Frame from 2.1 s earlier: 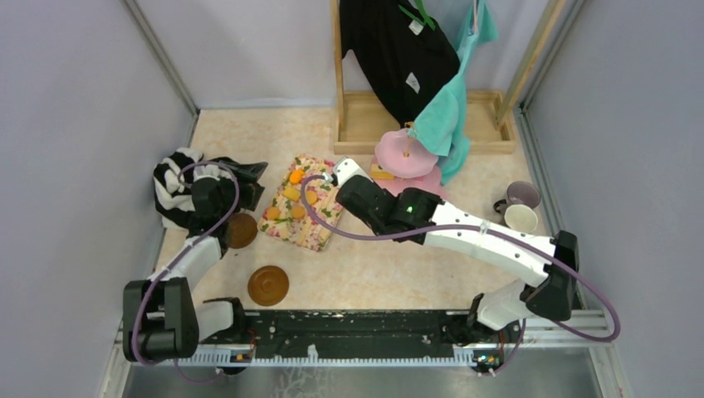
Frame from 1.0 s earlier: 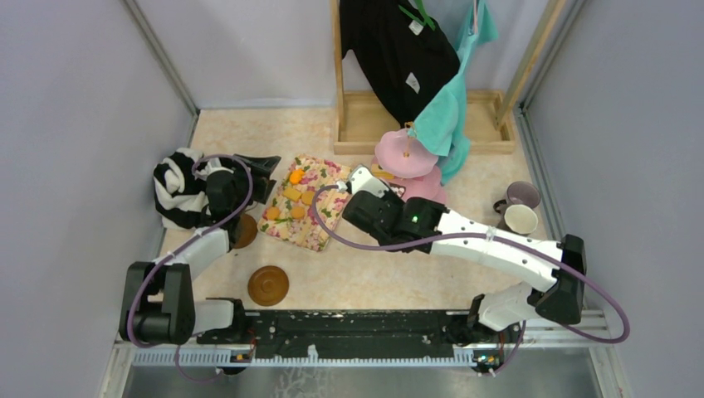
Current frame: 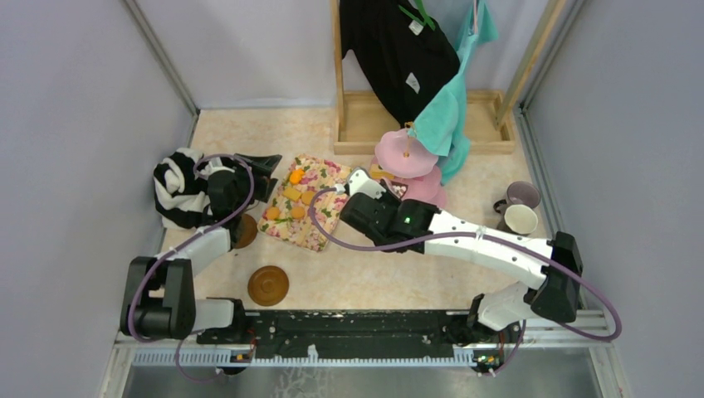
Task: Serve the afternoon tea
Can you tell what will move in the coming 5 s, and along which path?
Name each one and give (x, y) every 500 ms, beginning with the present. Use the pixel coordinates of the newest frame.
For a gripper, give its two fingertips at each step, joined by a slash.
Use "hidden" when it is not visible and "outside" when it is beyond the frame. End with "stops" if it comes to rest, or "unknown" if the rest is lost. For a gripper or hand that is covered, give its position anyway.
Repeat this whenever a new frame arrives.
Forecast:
robot's right gripper: (397, 206)/(402, 202) (399, 202)/(403, 199) (401, 202)/(405, 198) (401, 201)/(405, 198) (400, 202)/(407, 197) (401, 201)/(408, 196) (401, 201)/(409, 196) (401, 202)/(406, 198) (395, 204)/(400, 200) (379, 207)/(384, 203) (348, 213)/(351, 209)

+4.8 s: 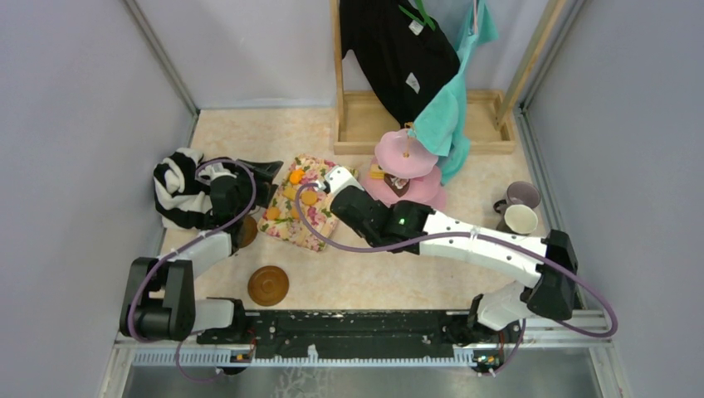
pink-tipped tongs: hidden hidden (322, 209) (323, 221) (325, 231) stops
robot's left gripper: (277, 183)/(281, 162) (272, 186)/(277, 166) (264, 192)/(271, 172) stops
robot's right gripper: (357, 212)/(361, 209) (339, 215)/(343, 212) (329, 217)/(333, 215) (318, 232)/(322, 229) (319, 239)/(326, 234) (320, 241)/(328, 235) (321, 243)/(329, 236) (318, 241)/(331, 231) (334, 249)/(349, 236) (331, 253)/(345, 239) (331, 257)/(344, 244)

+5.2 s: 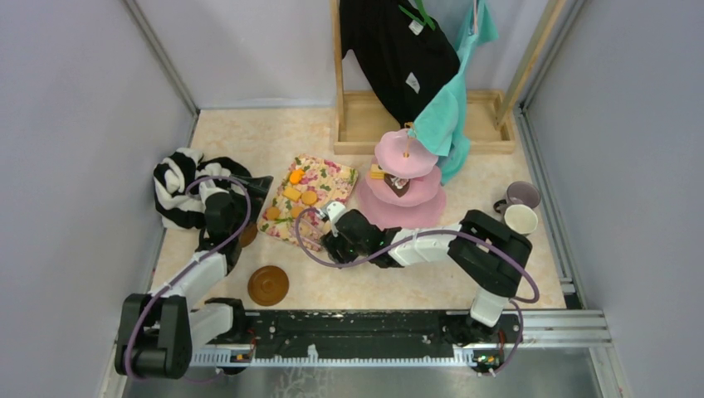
pink-tipped tongs: (323, 233) (322, 232) (322, 232) (320, 229) (316, 226) (315, 224) (314, 222) (313, 219) stops
robot's right gripper: (330, 255)/(343, 242) (329, 251)/(340, 241) (332, 247)/(338, 243) (323, 237)/(329, 232) (324, 237)/(330, 232) (322, 237)/(329, 232) (319, 234)/(326, 229) (319, 232)/(326, 227) stops

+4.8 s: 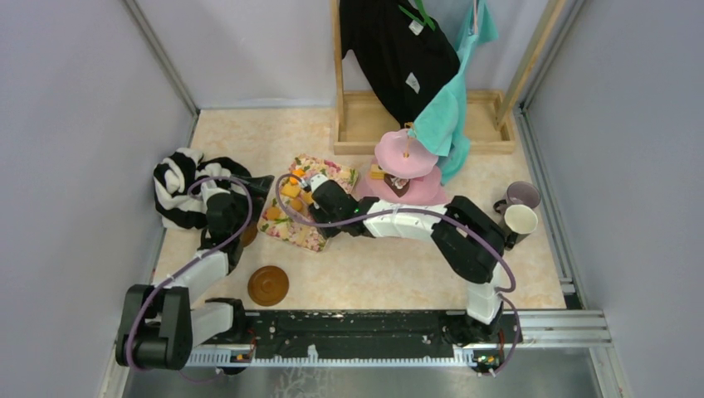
round orange biscuit: (296, 203) (301, 196) (322, 170) (359, 163) (397, 158) (411, 157) (418, 155) (420, 151) stops
pink-tipped tongs: (317, 219) (321, 214) (339, 193) (375, 188) (405, 185) hidden hidden hidden hidden hidden hidden
robot's right gripper: (320, 229)/(325, 225) (324, 225)/(330, 221) (349, 211)/(356, 208) (387, 210)/(396, 208) (408, 202)/(416, 200) (421, 202)/(430, 201) (427, 195)/(435, 195) (427, 184)/(435, 184) stops

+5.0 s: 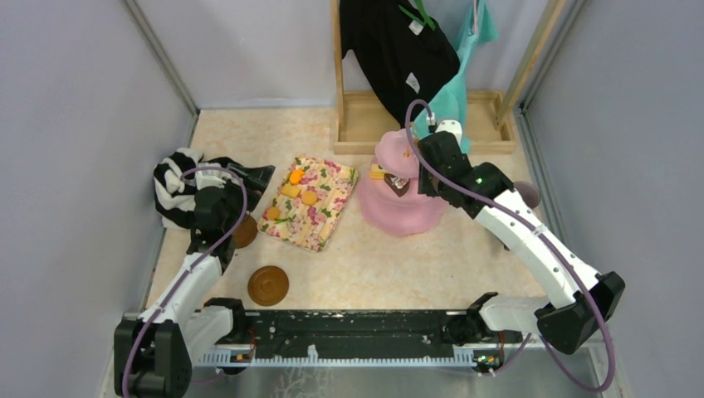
pink-tipped tongs: hidden hidden (440, 226) (479, 276) stops
teal shirt: (453, 93) (459, 91) (460, 91) (455, 94) (455, 95) (455, 96) (457, 97) (466, 99) (488, 98) (493, 98) (496, 98)
robot's left gripper: (262, 184)/(272, 167) (263, 184)/(273, 167) (264, 182)/(274, 164) (263, 182)/(273, 164) (263, 180)/(273, 163) (266, 179)/(277, 162) (269, 179)/(281, 161) (273, 179)/(285, 161) (285, 174)/(298, 157) stops
robot's right gripper: (425, 180)/(435, 180) (426, 178)/(437, 178) (430, 173)/(441, 173) (433, 172)/(437, 172) (427, 145)/(434, 146) (446, 60)/(464, 63) (462, 47)/(483, 51) (481, 49)/(495, 53) (523, 47)/(536, 52) (535, 52)/(550, 59) (543, 44)/(570, 60)

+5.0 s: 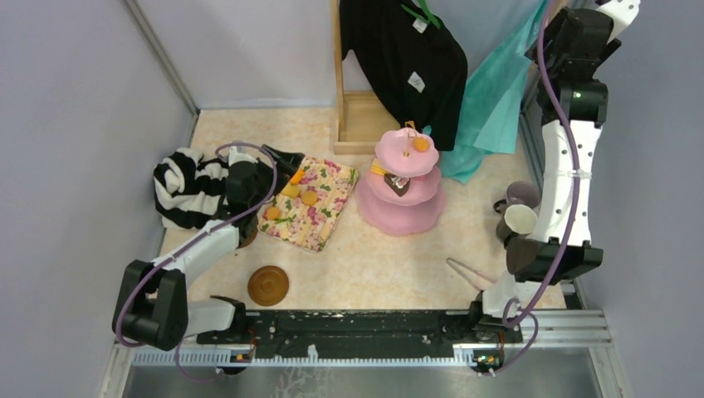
robot's left gripper: (288, 171)/(302, 154) (285, 166)/(299, 151) (286, 175)/(300, 162) (290, 184)/(303, 171) stops
robot's right gripper: (543, 43)/(570, 60) (513, 65)/(543, 80) (476, 151)/(501, 158) (448, 217)/(461, 217) (443, 248)/(453, 251) (445, 249)/(451, 255) (457, 246)/(461, 254) (458, 256)/(462, 265) (458, 255)/(461, 264) (454, 256)/(455, 259) (446, 256)/(446, 257)

